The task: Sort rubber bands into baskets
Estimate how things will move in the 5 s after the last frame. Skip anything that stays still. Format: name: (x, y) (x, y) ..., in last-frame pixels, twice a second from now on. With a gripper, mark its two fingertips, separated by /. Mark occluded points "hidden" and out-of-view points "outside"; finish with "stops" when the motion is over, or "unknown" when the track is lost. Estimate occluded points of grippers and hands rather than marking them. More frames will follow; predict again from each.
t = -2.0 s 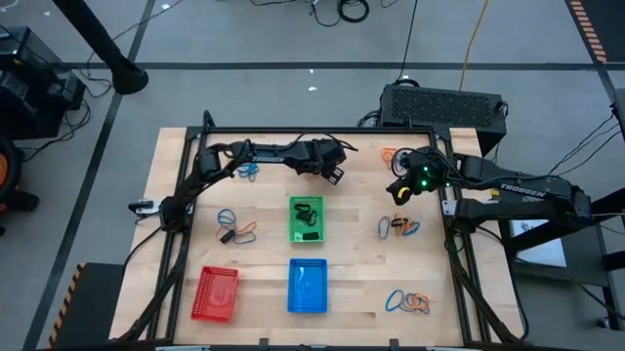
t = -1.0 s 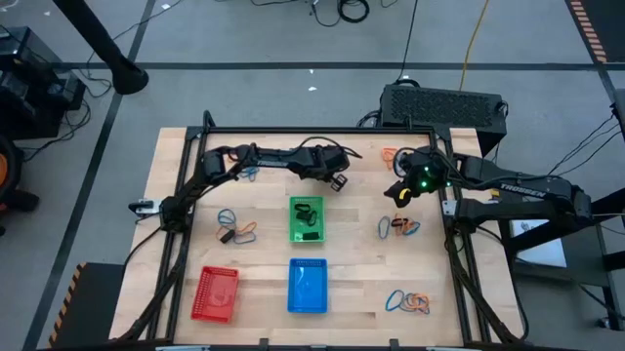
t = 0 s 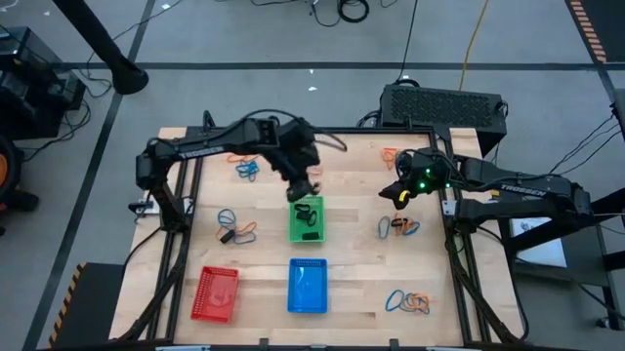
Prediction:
robot's left gripper: (310, 191)/(310, 191) (295, 222)/(295, 222) (288, 225)/(288, 225) (260, 229)/(260, 229) (278, 225)/(278, 225) (342, 197)/(342, 199) (326, 211)/(327, 219) (267, 228)/(270, 237) (229, 224)/(234, 233) (226, 230)/(232, 238) (226, 234)/(230, 239)
robot's right gripper: (379, 195)/(382, 192) (379, 197)/(382, 194) (379, 197)/(382, 194) (375, 196)/(378, 192) (375, 205)/(377, 202) (399, 221)/(401, 216) (395, 226)/(396, 220) (376, 226)/(376, 220) stops

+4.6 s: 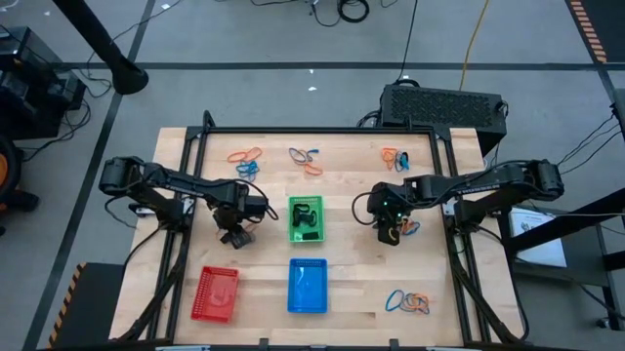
robot's left gripper: (226, 230)/(231, 238) (227, 235)/(229, 237) (233, 233)/(233, 233) (283, 225)/(283, 226) (312, 216)/(312, 217) (313, 211)/(314, 214) (311, 209)/(313, 218) stops
robot's right gripper: (373, 228)/(374, 221) (374, 228)/(374, 222) (374, 229)/(375, 222) (375, 229)/(376, 222) (391, 230)/(393, 224) (396, 230)/(398, 224) (396, 227)/(397, 220) (395, 227)/(396, 221) (395, 227)/(396, 221) (391, 225)/(391, 225) (387, 218)/(387, 217)

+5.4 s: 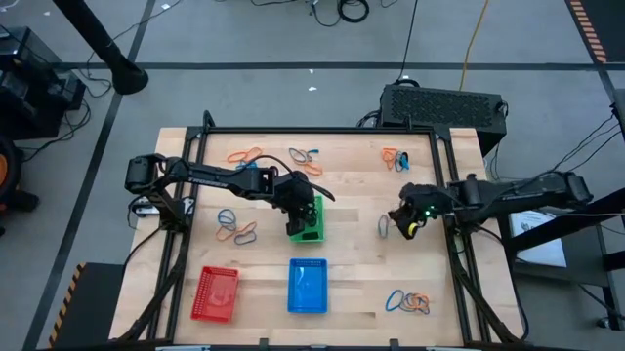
black rubber band: (393, 214) (392, 218) (391, 222) (380, 213) (371, 204) (364, 201) (360, 200) (357, 198) (355, 196) (329, 202) hidden
robot's left gripper: (309, 208)/(311, 218) (311, 206)/(312, 215) (314, 203)/(315, 213) (319, 203)/(320, 213) (345, 195)/(346, 200) (358, 196)/(358, 202) (357, 200)/(356, 207) (356, 204)/(356, 204) (356, 200)/(356, 200) (322, 209)/(322, 209) (297, 211)/(297, 211)
robot's right gripper: (390, 216)/(390, 216) (392, 218)/(393, 217) (391, 219)/(396, 216) (388, 217)/(388, 217) (378, 199)/(378, 199) (368, 198)/(368, 198) (362, 196)/(362, 196) (362, 192)/(362, 192) (362, 197)/(362, 196) (371, 183)/(377, 180) (398, 164)/(405, 162)

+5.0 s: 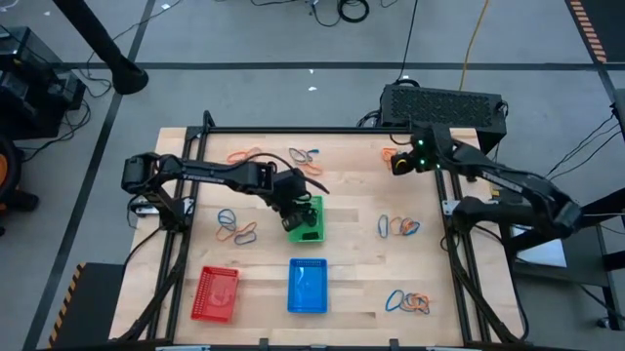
black rubber band: hidden hidden hidden hidden hidden hidden hidden (374, 163) (356, 178) (346, 187) (346, 186)
robot's left gripper: (297, 211)/(297, 211) (297, 216)/(297, 217) (297, 217)/(300, 221) (296, 219)/(301, 226) (302, 212)/(307, 219) (301, 212)/(306, 219) (304, 207)/(307, 215) (328, 200)/(328, 208) (339, 193)/(338, 199) (341, 187)/(341, 194) (344, 180)/(344, 186)
robot's right gripper: (398, 164)/(405, 162) (404, 159)/(411, 158) (406, 157)/(413, 156) (405, 157)/(413, 156) (403, 161)/(409, 160) (407, 157)/(407, 157) (412, 145)/(412, 145) (370, 165)/(370, 165) (348, 179)/(348, 179) stops

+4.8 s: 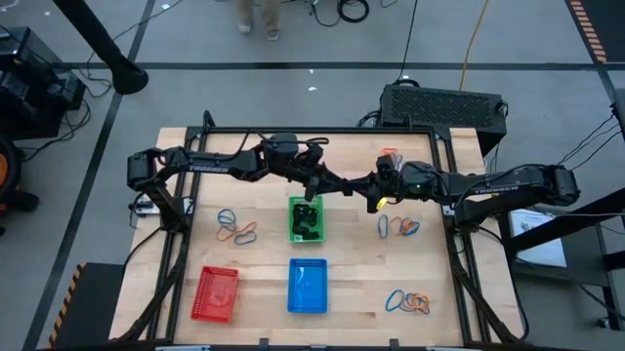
black rubber band: (347, 187) (346, 185) hidden hidden hidden hidden (314, 227) stops
robot's left gripper: (344, 182)/(344, 188) (343, 181)/(343, 182) (333, 196)/(333, 196) (303, 226)/(303, 226) (308, 225)/(309, 226) (308, 222)/(309, 229) (302, 210)/(304, 221) (261, 198)/(266, 208) (241, 164)/(250, 168) (249, 164)/(257, 167) (250, 166)/(257, 169)
robot's right gripper: (345, 183)/(345, 183) (346, 183)/(346, 183) (345, 195)/(346, 191) (352, 212)/(352, 206) (349, 215)/(350, 210) (349, 225)/(350, 222) (353, 239)/(354, 236) (354, 243)/(354, 238) (352, 237)/(352, 232) (355, 245)/(356, 242) (354, 244)/(355, 240)

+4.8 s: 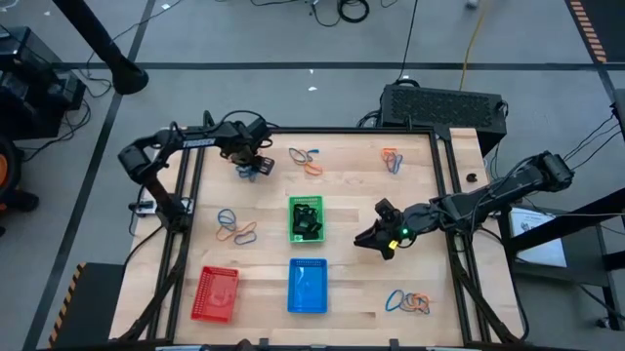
blue-gray rubber band: (251, 171) (251, 171) (258, 181) (265, 191) hidden hidden hidden hidden hidden hidden (260, 173)
robot's left gripper: (249, 166)/(258, 169) (252, 167)/(255, 168) (252, 173)/(253, 173) (253, 181)/(253, 181) (262, 191)/(265, 193) (263, 193)/(274, 199) (269, 192)/(281, 199) (273, 191)/(284, 199) (280, 200)/(280, 201) (265, 214)/(265, 214) (230, 259)/(230, 259)

